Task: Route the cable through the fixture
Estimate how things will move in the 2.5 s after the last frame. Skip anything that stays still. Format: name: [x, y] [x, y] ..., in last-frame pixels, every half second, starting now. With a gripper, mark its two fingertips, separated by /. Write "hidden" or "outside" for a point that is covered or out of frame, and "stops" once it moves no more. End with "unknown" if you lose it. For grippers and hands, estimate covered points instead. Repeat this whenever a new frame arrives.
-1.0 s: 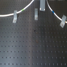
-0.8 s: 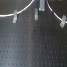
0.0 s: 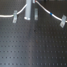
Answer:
white cable with colored bands: [36, 1] [35, 3] [35, 5] [34, 5] [34, 6] [34, 7]
robot gripper: [34, 3]/[34, 2] [33, 4]/[34, 4] [33, 6]/[34, 5] [33, 6]/[34, 5] [33, 7]/[34, 6] [33, 8]/[34, 7]

